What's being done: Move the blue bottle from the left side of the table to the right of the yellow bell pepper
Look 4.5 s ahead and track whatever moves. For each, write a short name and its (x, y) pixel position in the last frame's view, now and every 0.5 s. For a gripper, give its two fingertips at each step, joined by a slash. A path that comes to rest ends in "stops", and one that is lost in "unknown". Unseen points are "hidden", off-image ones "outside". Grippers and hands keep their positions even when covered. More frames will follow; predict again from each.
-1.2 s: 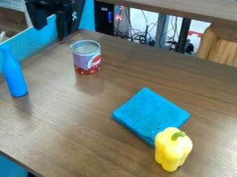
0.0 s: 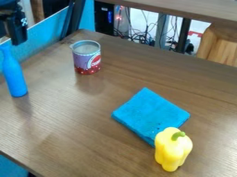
blue bottle: (14, 72) (14, 72) (14, 72) (15, 72) (31, 62) (90, 60) (165, 81) (218, 102) (228, 110) (231, 114)
black robot gripper: (0, 35)/(17, 44) (0, 45)/(13, 55) (0, 51)/(10, 59) (1, 49)/(9, 54) (16, 35)/(24, 39) (78, 30)/(88, 34) (161, 50)/(172, 55) (218, 73)/(230, 80) (228, 84)/(236, 92) (231, 91)/(236, 100)

